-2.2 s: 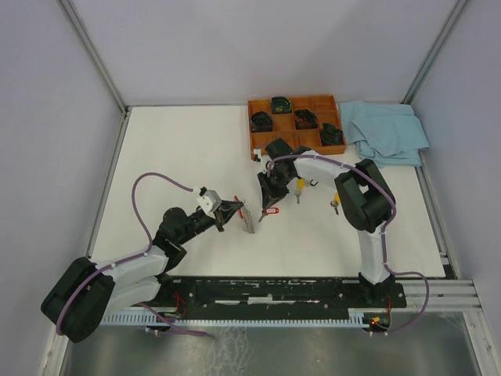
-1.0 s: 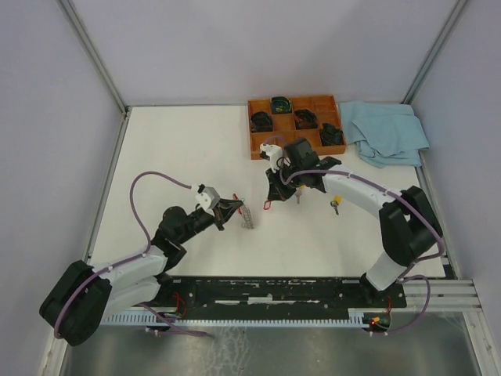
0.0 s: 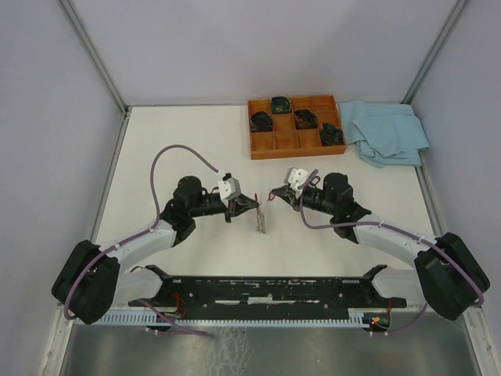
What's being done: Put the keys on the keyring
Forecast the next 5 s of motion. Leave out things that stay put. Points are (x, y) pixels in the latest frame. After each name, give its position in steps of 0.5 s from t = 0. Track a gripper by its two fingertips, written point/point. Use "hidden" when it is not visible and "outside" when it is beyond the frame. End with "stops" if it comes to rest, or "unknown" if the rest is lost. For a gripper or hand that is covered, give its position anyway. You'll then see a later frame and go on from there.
key with red tag: (270, 197) (270, 197) (269, 206) (266, 210) (264, 213) stops
robot's left gripper: (259, 204)/(259, 204) (255, 206)/(255, 206) (251, 211)/(251, 211) stops
robot's right gripper: (272, 191)/(272, 191) (270, 194)/(270, 194) (269, 204)/(269, 204) (266, 211)/(266, 211) (265, 212)/(265, 212) (265, 210)/(265, 210) (263, 209)/(263, 209) (262, 210)/(262, 210) stops

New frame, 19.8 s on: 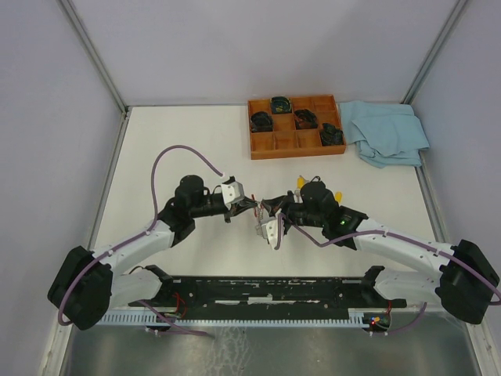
key with red tag: (261, 207) (261, 207) (260, 207) (257, 206) (254, 204) (251, 205) (251, 205) stops
robot's right gripper: (262, 202)/(262, 202) (261, 203)/(261, 203) (259, 203)/(259, 202) (265, 202)/(269, 184) (264, 203)/(282, 183) (259, 202)/(274, 196) (257, 207)/(263, 206) (255, 204)/(258, 203) stops

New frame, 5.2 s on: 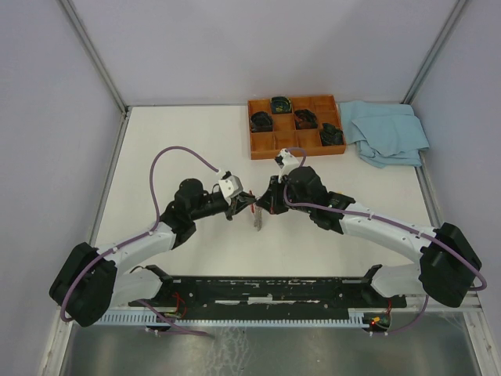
robot's left gripper: (256, 198)/(256, 199) (247, 189)/(250, 195) (252, 208)/(256, 214) (255, 202)/(260, 209) (258, 200)/(264, 206) (260, 201)/(263, 205) (260, 204)/(263, 207) (254, 202)/(257, 205) (248, 199)/(251, 201) (251, 201)/(253, 202) (252, 202)/(254, 203)
robot's right gripper: (258, 202)/(258, 202) (259, 200)/(259, 200) (261, 200)/(261, 200) (261, 200)/(261, 200) (261, 200)/(261, 200) (261, 200)/(261, 200) (259, 201)/(261, 201) (262, 196)/(273, 190) (261, 209)/(269, 197) (260, 212)/(266, 199) (256, 209)/(259, 200)

